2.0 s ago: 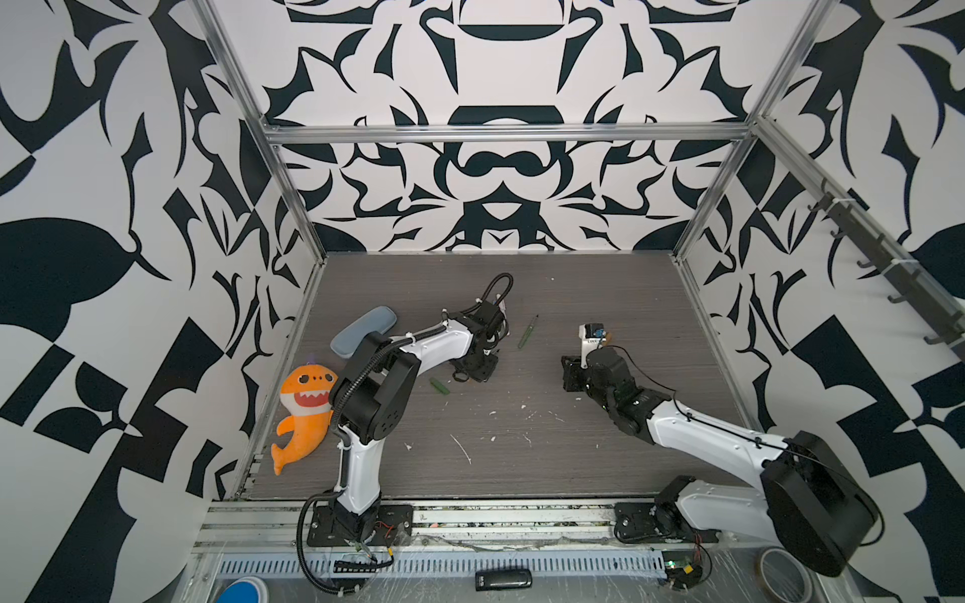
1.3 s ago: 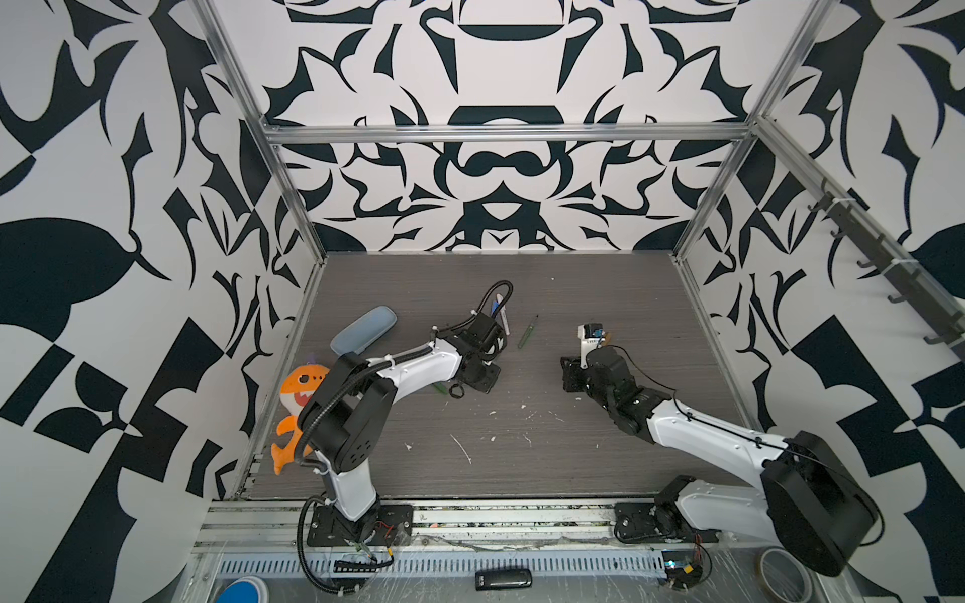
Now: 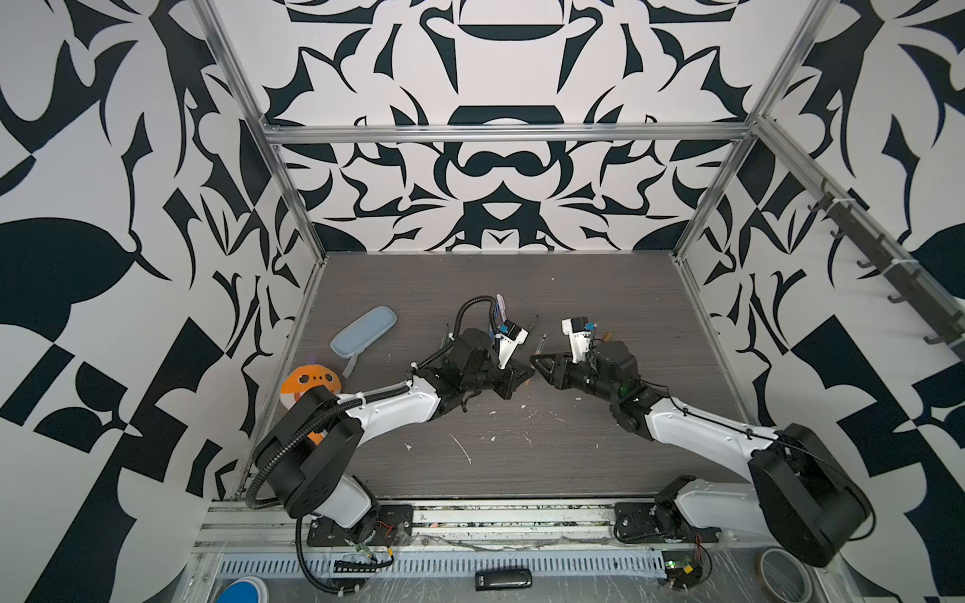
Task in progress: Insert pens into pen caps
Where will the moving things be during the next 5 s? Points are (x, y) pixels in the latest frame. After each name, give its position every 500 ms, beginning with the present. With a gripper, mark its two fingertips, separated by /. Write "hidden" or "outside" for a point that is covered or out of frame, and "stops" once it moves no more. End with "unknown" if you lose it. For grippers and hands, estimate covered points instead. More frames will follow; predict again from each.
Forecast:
robot's right gripper: (533, 358)/(539, 358) (535, 359)/(537, 359) (535, 358)/(537, 358) (534, 357)/(536, 357) (558, 336)/(566, 337) (602, 327)/(607, 329) (599, 335)/(609, 338) (605, 339)/(611, 341) (599, 339)/(603, 340) (549, 366)/(552, 366) (544, 380)/(555, 380)

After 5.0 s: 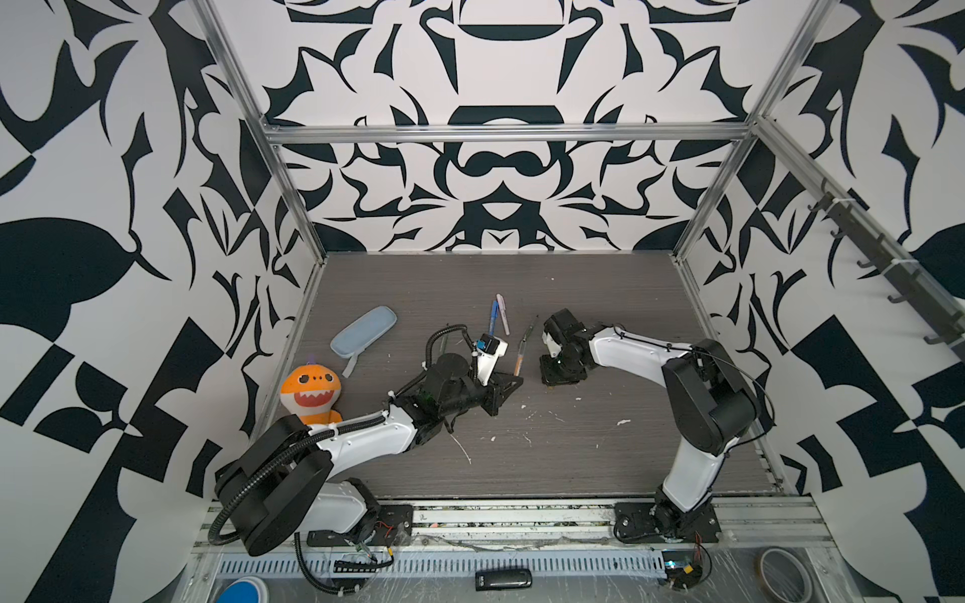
robot's right gripper: (544, 380)/(555, 380) (550, 387)/(560, 385) (550, 371)/(560, 370) (548, 362)/(557, 360) (547, 353)/(552, 352) (536, 363)/(543, 361) stops

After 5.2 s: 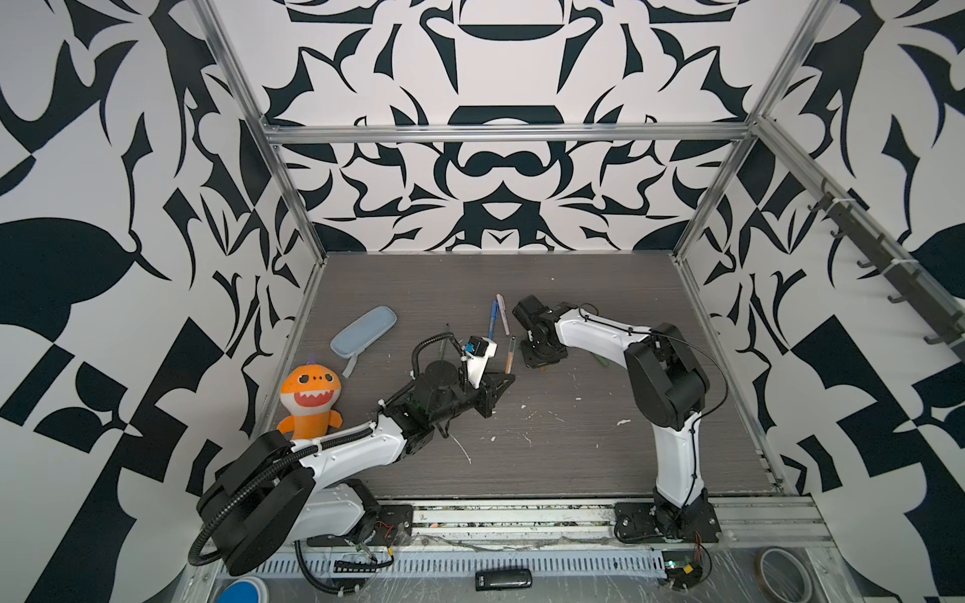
robot's right gripper: (536, 362)/(543, 360) (533, 361)/(541, 359) (537, 355)/(543, 354) (535, 360)/(542, 360) (527, 360)/(535, 360) (529, 359)/(535, 359) (527, 360)/(532, 360) (528, 359)/(532, 359) (533, 361)/(538, 361) (533, 360)/(536, 360) (531, 333)/(534, 333)

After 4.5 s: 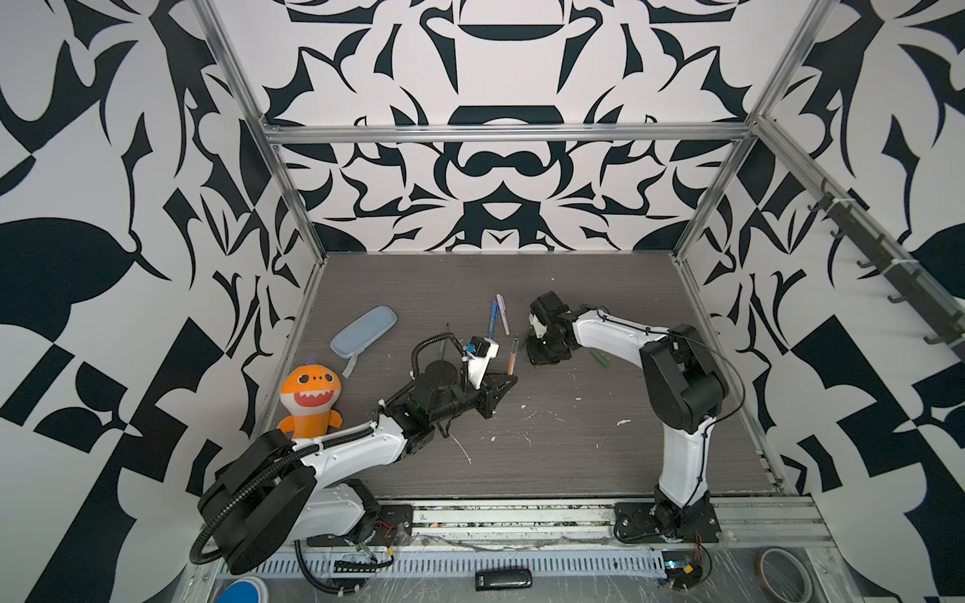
tan pen: (511, 363) (513, 364) (514, 365) (513, 368) (514, 368) (514, 368) (515, 362) (517, 343) (519, 326) (518, 317) (513, 316)
orange pen cap: hidden hidden (525, 314) (521, 314) (520, 318) (519, 325) (519, 326) (521, 315) (525, 301) (524, 293) (520, 294)
robot's left gripper: (514, 376)/(516, 378) (516, 376)/(518, 378) (517, 375)/(519, 377) (516, 379)/(518, 381) (516, 379)/(518, 381) (516, 379)/(518, 381) (518, 375)/(520, 377) (519, 358)/(522, 360) (523, 336)/(526, 339) (519, 328)/(523, 330) (507, 329)/(511, 332)
robot's right gripper: (533, 360)/(536, 360) (531, 333)/(534, 333) (522, 319)/(524, 318) (519, 319)/(522, 318) (517, 325)/(520, 324) (517, 332)/(520, 331) (514, 335)/(517, 334) (514, 327)/(517, 325) (515, 335)/(524, 329) (534, 336)/(543, 331) (546, 329)/(555, 325)

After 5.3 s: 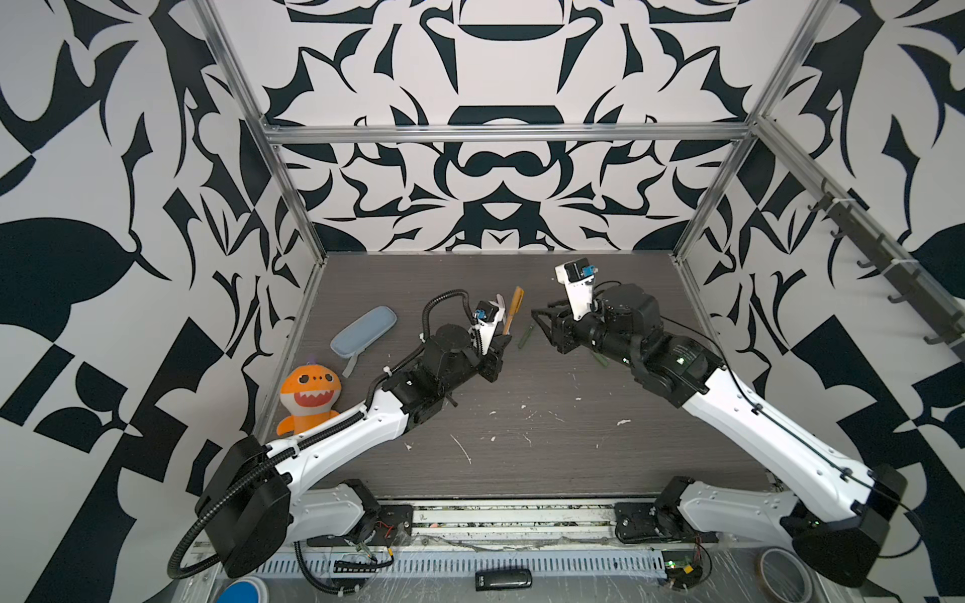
tan pen: (510, 320) (514, 321) (516, 321) (517, 320) (525, 309) (526, 312) (525, 312) (521, 301) (499, 302) (475, 305) hidden
orange pen cap: (517, 298) (521, 301) (523, 301) (523, 300) (531, 291) (532, 294) (531, 295) (525, 279) (500, 279) (475, 282) hidden
robot's left gripper: (505, 333)/(508, 335) (512, 333)/(515, 335) (514, 333)/(517, 336) (514, 330)/(517, 333) (522, 317)/(525, 319) (522, 321)/(525, 323) (521, 320)/(524, 322) (519, 300)/(522, 302) (502, 314)/(505, 316) (470, 319)/(474, 319) (473, 330)/(476, 330)
robot's right gripper: (533, 311)/(547, 304) (525, 291)/(537, 286) (520, 290)/(525, 288) (521, 289)/(523, 288) (528, 281)/(531, 280) (530, 287)/(533, 286) (528, 291)/(530, 290) (515, 283)/(522, 280) (547, 270)/(558, 264) (556, 331)/(565, 332) (556, 349)/(565, 350)

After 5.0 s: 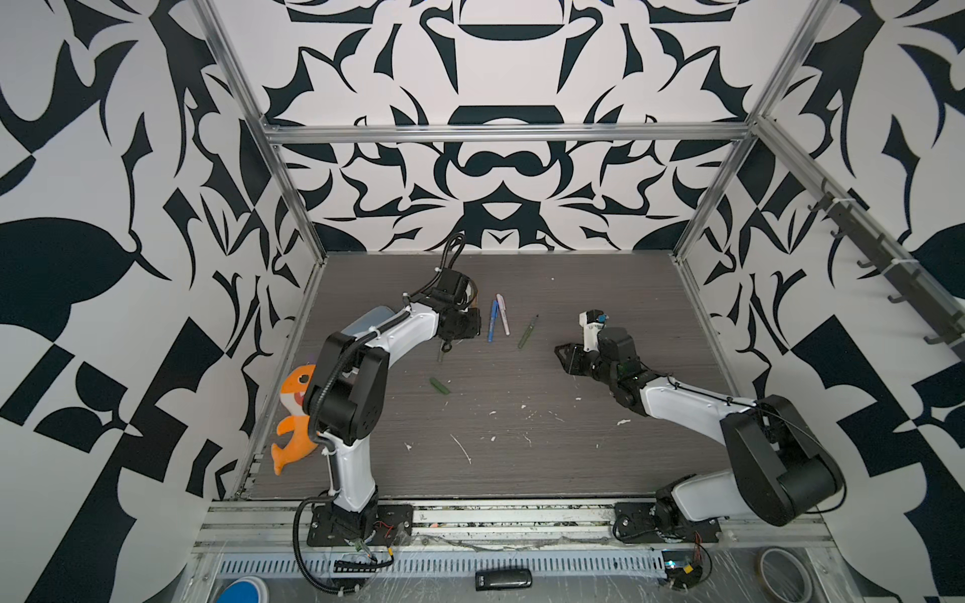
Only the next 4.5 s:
robot's left gripper: (473, 330)/(476, 330) (478, 335)/(481, 335) (479, 335)/(483, 335) (478, 336)/(485, 335) (464, 323)/(476, 323) (441, 348)/(452, 347) (438, 346)/(446, 346) (438, 351)/(443, 351) stops

